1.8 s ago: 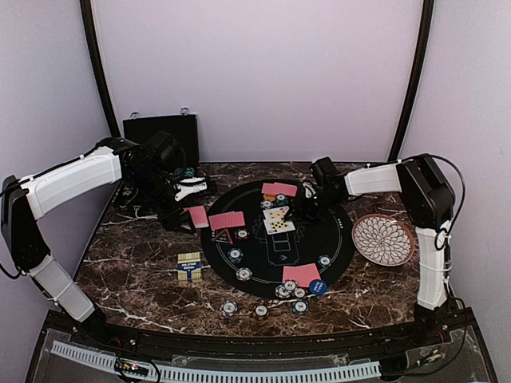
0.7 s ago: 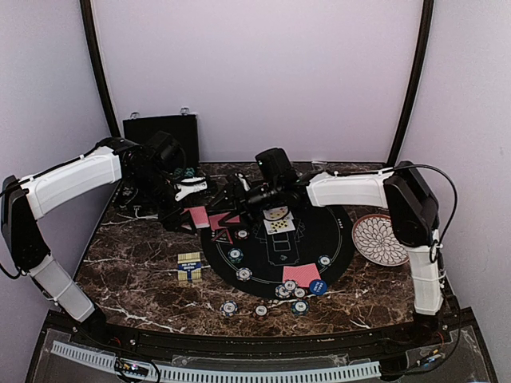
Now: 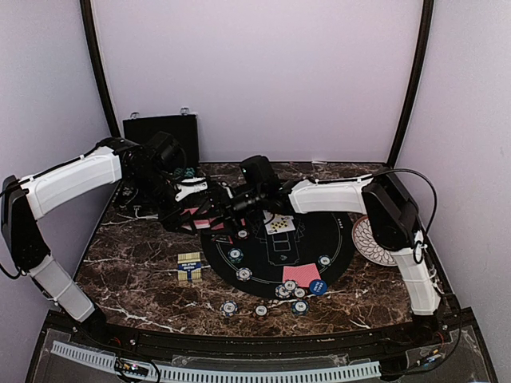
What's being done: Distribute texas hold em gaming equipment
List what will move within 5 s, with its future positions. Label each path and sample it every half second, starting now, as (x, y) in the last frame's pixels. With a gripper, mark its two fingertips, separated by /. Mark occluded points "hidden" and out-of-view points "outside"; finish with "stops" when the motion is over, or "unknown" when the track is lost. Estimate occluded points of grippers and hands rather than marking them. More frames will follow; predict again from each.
red-backed playing card: (196, 216) (198, 216) (198, 215) (199, 214) (200, 214) (200, 214) (201, 213) (204, 210) (237, 203) (283, 203) (302, 215)
robot's right gripper: (194, 219)/(204, 233) (206, 217)/(216, 230) (206, 215)/(214, 226) (208, 217)/(212, 223) (213, 215)/(214, 216) (213, 214)/(216, 219) (211, 217)/(212, 218) (217, 212)/(217, 212) (251, 201)/(251, 201) (295, 200)/(295, 200) (304, 211)/(304, 211)

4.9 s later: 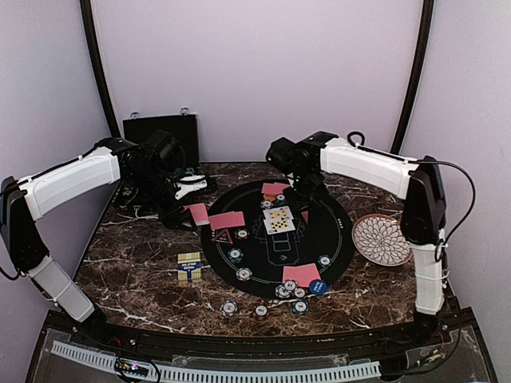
red-backed playing card: (304, 214) (288, 227) (278, 231) stops
red-backed playing card: (196, 213) (195, 214) (195, 214) (195, 214) (195, 214) (198, 213) (199, 213) (199, 214) (203, 212) stops
robot's right gripper: (306, 208)/(306, 208) (288, 225)/(288, 225) (271, 236)/(272, 235) (262, 230)/(275, 230) (234, 195)/(246, 206) (210, 209)/(222, 222) (193, 208)/(204, 222) (197, 216)/(207, 228) (207, 213)/(216, 223) (216, 211)/(219, 216) (217, 213)/(217, 213)

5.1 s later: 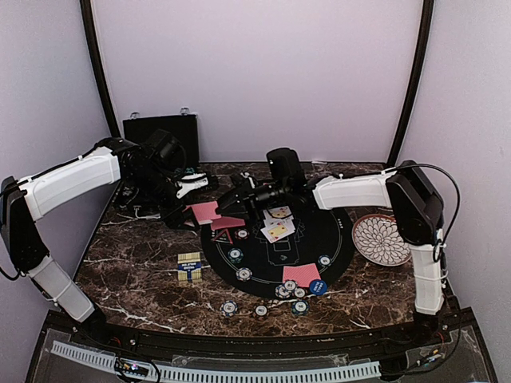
red-backed playing card: (206, 211) (251, 208) (291, 207) (298, 218) (301, 223) stops
robot's right gripper: (218, 212)/(218, 213) (252, 201)/(252, 201) (304, 205)/(304, 205) (312, 219)/(312, 219) (314, 216)/(324, 222) (246, 196)/(259, 209) (213, 206)/(225, 222) (201, 208)/(211, 223) (200, 212)/(209, 225) (211, 210)/(217, 221) (215, 208)/(218, 214)

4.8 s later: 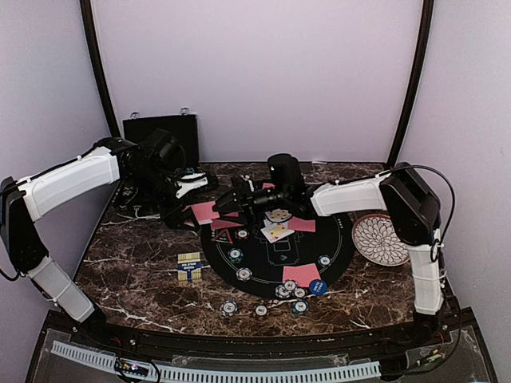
red-backed card deck: (198, 214) (198, 214) (198, 214) (199, 213) (198, 213) (197, 213) (197, 213) (192, 217) (169, 239) (158, 260) (163, 270)
red-backed playing card: (205, 211) (205, 210) (204, 210) (205, 209) (247, 197) (290, 211) (301, 222) (301, 228) stops
robot's left gripper: (193, 210)/(198, 228) (193, 209)/(197, 228) (193, 209)/(197, 228) (193, 209)/(197, 227) (192, 208)/(197, 227) (191, 209)/(196, 227) (191, 209)/(196, 227) (189, 211)/(194, 230) (161, 232)/(166, 250) (151, 259)/(153, 279) (163, 263)/(164, 281)
robot's right gripper: (215, 210)/(218, 216) (214, 205)/(216, 210) (212, 206)/(214, 211) (214, 213)/(214, 213) (258, 196)/(258, 196) (307, 213)/(307, 214) (312, 226)/(312, 226) (312, 233)/(316, 235) (304, 215)/(328, 226) (305, 202)/(329, 215) (306, 204)/(329, 217)

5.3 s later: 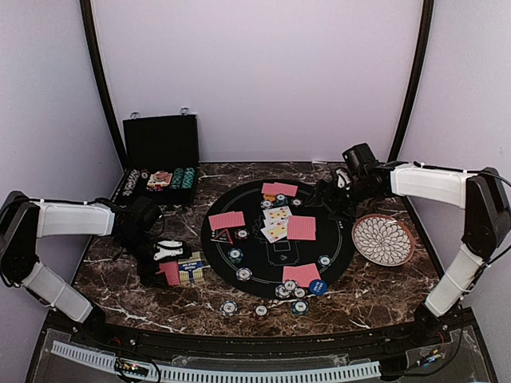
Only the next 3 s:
robot's left gripper: (165, 261)/(167, 286) (166, 250)/(169, 278) (159, 208)/(172, 233) (135, 193)/(158, 208) (133, 201)/(158, 210) (128, 200)/(155, 206) (123, 198)/(149, 201)
robot's right gripper: (305, 203)/(329, 217) (307, 202)/(330, 215) (325, 187)/(351, 197) (374, 198)/(402, 207) (406, 202)/(433, 215) (405, 203)/(431, 214) (391, 197)/(418, 202)

